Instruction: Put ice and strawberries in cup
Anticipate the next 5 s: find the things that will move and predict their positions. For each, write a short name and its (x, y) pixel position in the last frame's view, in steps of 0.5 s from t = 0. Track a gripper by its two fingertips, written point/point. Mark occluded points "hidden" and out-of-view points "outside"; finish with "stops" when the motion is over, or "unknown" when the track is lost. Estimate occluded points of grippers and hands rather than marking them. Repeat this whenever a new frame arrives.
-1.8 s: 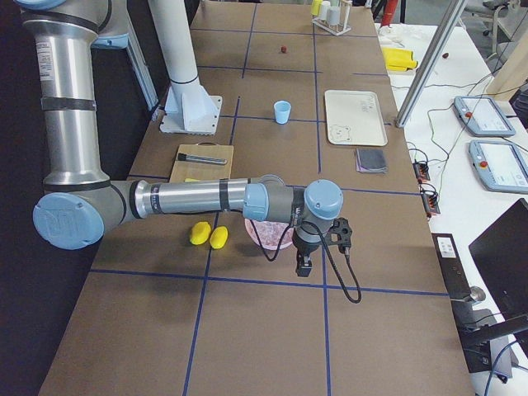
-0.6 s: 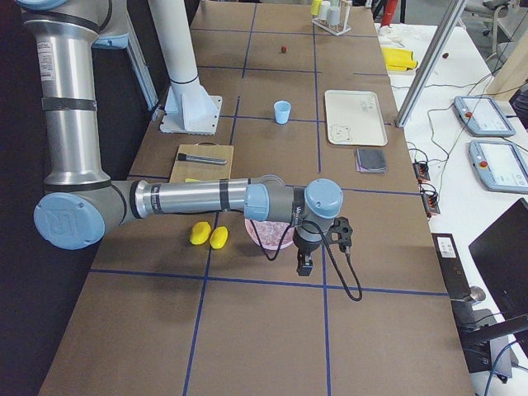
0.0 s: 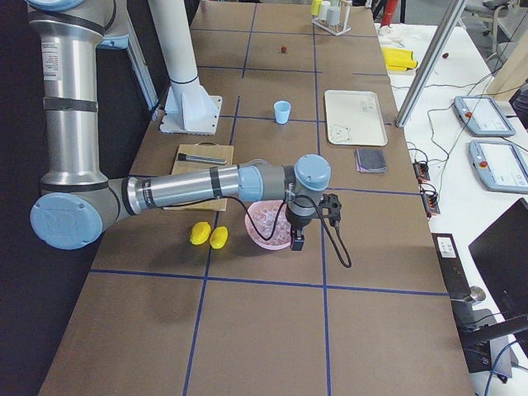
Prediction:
clear ice cube: (276, 237) (276, 237) (276, 237) (276, 237) (276, 237) (276, 237) (276, 237) (277, 232) (282, 217) (287, 202) (288, 178)
robot's right gripper: (291, 219)/(293, 245) (273, 217)/(278, 239) (267, 218)/(271, 238) (264, 219)/(268, 236) (267, 220)/(270, 237) (269, 222)/(273, 237) (269, 222)/(272, 237) (269, 225)/(271, 237) (270, 227)/(271, 232) (277, 209)/(279, 215) (295, 161)/(295, 166)

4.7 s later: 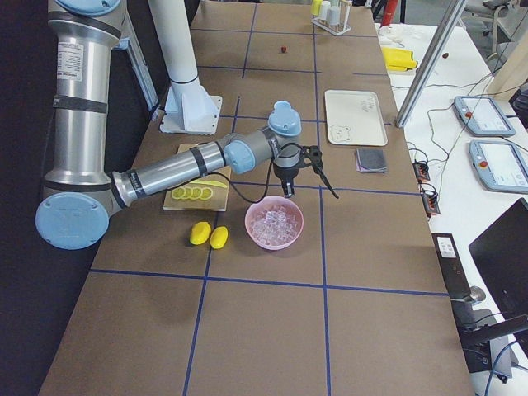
clear ice cube: (289, 196) (287, 165) (285, 134) (283, 103) hidden hidden hidden hidden hidden hidden hidden
robot's right gripper: (286, 193)/(287, 198) (295, 137)/(295, 142) (292, 101)/(291, 105) (286, 97)/(285, 101) (282, 101)/(281, 104) (284, 102)/(283, 107) (286, 97)/(284, 107) (300, 104)/(297, 115) (293, 145)/(291, 157) (283, 185)/(282, 199) (280, 198)/(278, 213)

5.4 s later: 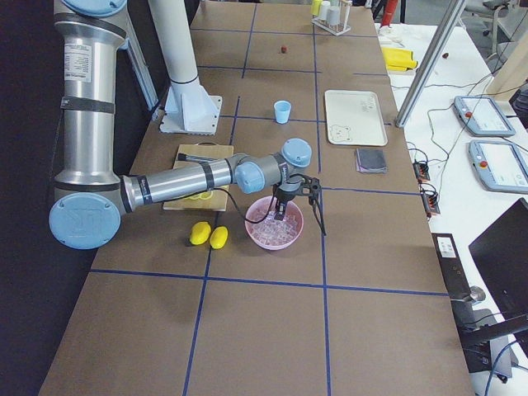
clear ice cube: (273, 223) (273, 223) (273, 223) (273, 223) (273, 223) (273, 221) (276, 200) (281, 164) (289, 114) hidden hidden
robot's right gripper: (279, 202)/(277, 218) (276, 203)/(274, 218) (274, 203)/(272, 218) (273, 207)/(271, 221) (271, 210)/(270, 222) (271, 212)/(269, 220) (272, 202)/(271, 207) (286, 152)/(285, 157) (292, 102)/(290, 107) (286, 97)/(284, 101) (283, 99)/(281, 103)

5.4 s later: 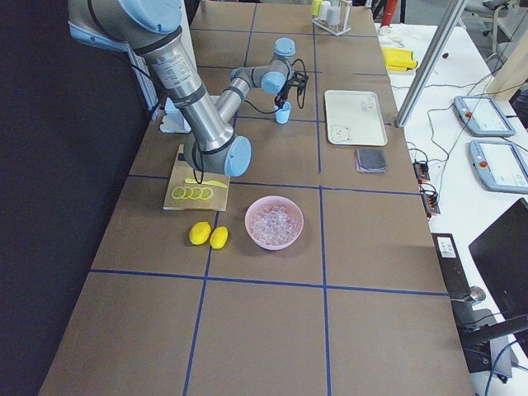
clear ice cube: (285, 221) (285, 221) (285, 221) (285, 221) (285, 221) (285, 221) (285, 221) (285, 221) (287, 200) (290, 171) (287, 123)
robot's right gripper: (285, 99)/(281, 107) (301, 105)/(295, 115) (306, 129)/(300, 142) (288, 174)/(289, 189) (284, 200)/(291, 214) (281, 206)/(289, 220) (279, 209)/(286, 222) (278, 215)/(282, 223) (280, 212)/(282, 216) (287, 167)/(289, 172) (286, 114)/(286, 119)

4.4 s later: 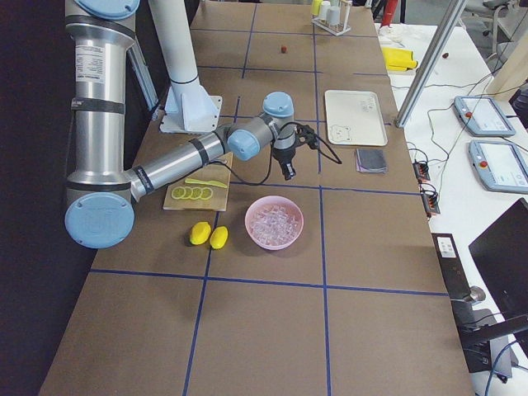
clear ice cube: (290, 178) (287, 128) (283, 112) (279, 100) (279, 103) hidden hidden hidden hidden hidden hidden
robot's left gripper: outside outside outside outside outside outside/(286, 1) (288, 8)/(287, 14) (287, 29)/(287, 36) (283, 42)/(283, 50) stops
robot's right gripper: (286, 175)/(288, 179) (287, 120)/(287, 125) (283, 95)/(282, 99) (279, 97)/(279, 100) (280, 98)/(279, 104) (281, 96)/(279, 106) (292, 95)/(290, 107) (312, 102)/(308, 122) (314, 107)/(310, 128) stops

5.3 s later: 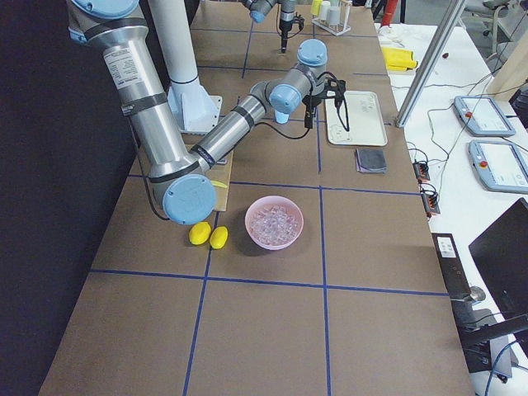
robot's left gripper: (282, 45)/(282, 52) (282, 48)/(282, 51) (290, 50)/(291, 52) (291, 68)/(291, 70) (289, 89)/(290, 92) (285, 96)/(285, 99) (283, 97)/(284, 101) (288, 85)/(290, 91) (300, 44)/(298, 52) outside/(304, 3) outside
robot's right gripper: (314, 106)/(310, 127) (314, 106)/(310, 126) (315, 106)/(311, 127) (316, 108)/(312, 129) (316, 110)/(312, 131) (316, 110)/(312, 131) (316, 110)/(312, 132) (318, 119)/(314, 140) (320, 156)/(322, 178) (321, 193)/(329, 218) (323, 222)/(333, 249)

